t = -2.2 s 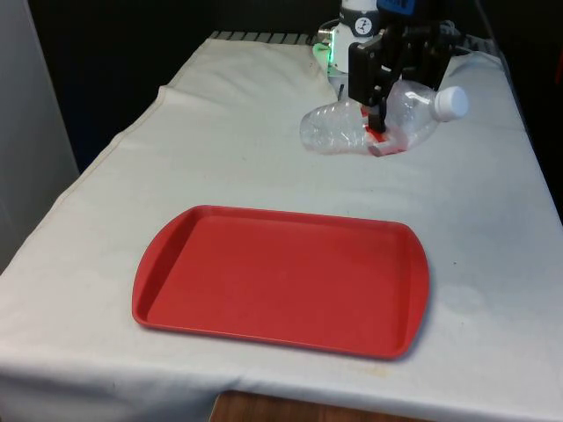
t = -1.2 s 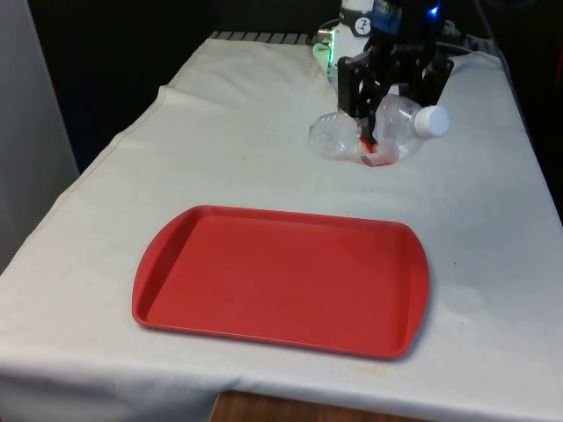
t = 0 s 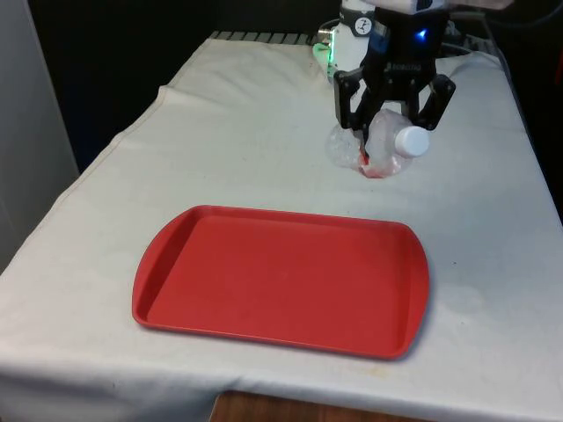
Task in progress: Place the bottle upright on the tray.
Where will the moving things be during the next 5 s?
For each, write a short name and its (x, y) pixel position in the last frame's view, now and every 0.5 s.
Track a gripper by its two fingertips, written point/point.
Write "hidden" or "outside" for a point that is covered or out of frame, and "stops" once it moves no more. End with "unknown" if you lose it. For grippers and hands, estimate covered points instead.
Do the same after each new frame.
clear plastic bottle: (377, 144) (377, 149) (376, 153) (374, 150) (375, 158) (375, 163) (373, 162) (370, 162) (365, 166) (359, 167) (353, 166)
black two-finger gripper: (366, 157)/(400, 154) (363, 162)/(399, 160) (361, 165)/(398, 165) (357, 164)/(395, 164) (357, 166)/(394, 168) (357, 167)/(394, 172) (353, 164)/(391, 170) (350, 162)/(388, 169) (346, 164)/(383, 171) (340, 163)/(376, 172) (333, 161)/(368, 172)

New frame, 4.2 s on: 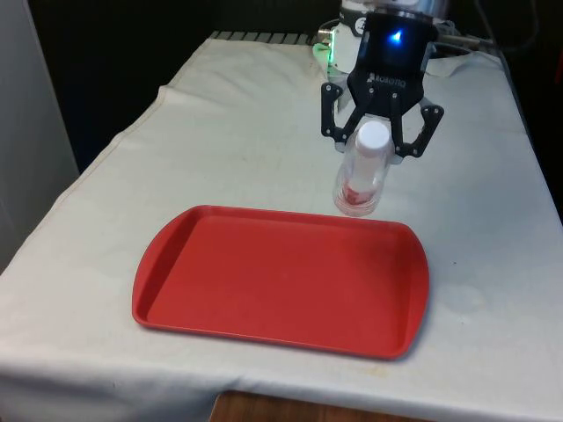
clear plastic bottle: (363, 168) (357, 167) (350, 165) (343, 164) (336, 161) (334, 159) (327, 158) (320, 158) (315, 156) (312, 152) (302, 145)
black two-finger gripper: (344, 164)/(381, 172) (337, 163)/(373, 172) (331, 161)/(365, 172) (324, 158)/(357, 172) (316, 155)/(348, 172) (314, 153)/(344, 170) (309, 151)/(337, 169) (303, 149)/(329, 168) (299, 146)/(323, 166) (297, 143)/(320, 162) (289, 133)/(308, 152)

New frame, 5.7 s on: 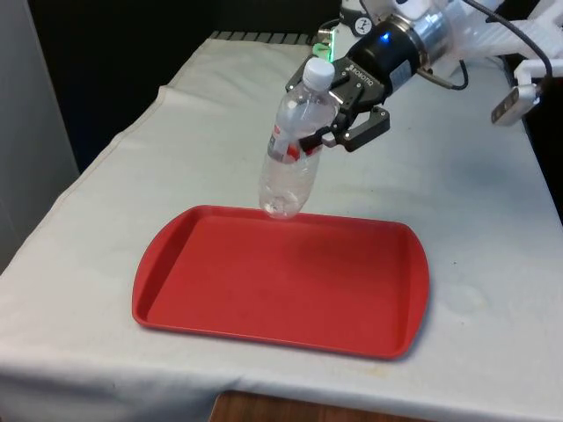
clear plastic bottle: (296, 140) (309, 140) (318, 139) (320, 142) (322, 150) (321, 152) (320, 161) (320, 178) (320, 196) stops
black two-finger gripper: (286, 126)/(301, 145) (297, 123)/(312, 142) (305, 120)/(321, 140) (306, 122)/(322, 142) (305, 130)/(323, 150) (305, 130)/(322, 151) (304, 139)/(321, 159) (304, 154)/(321, 175) (304, 171)/(320, 192) stops

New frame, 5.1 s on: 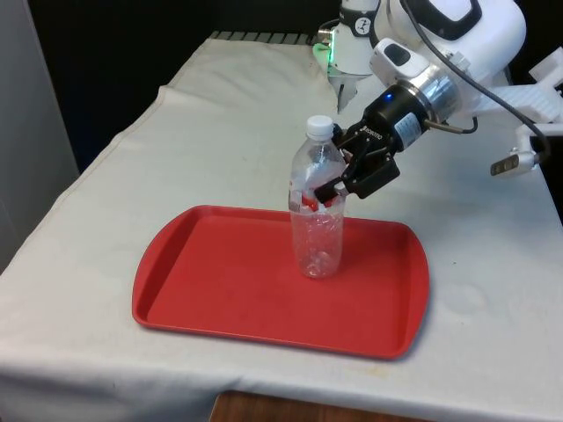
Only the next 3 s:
black two-finger gripper: (302, 174)/(318, 195) (299, 168)/(331, 201) (301, 163)/(342, 200) (318, 161)/(361, 197) (334, 162)/(378, 191) (337, 135)/(376, 158) (330, 102)/(366, 121)

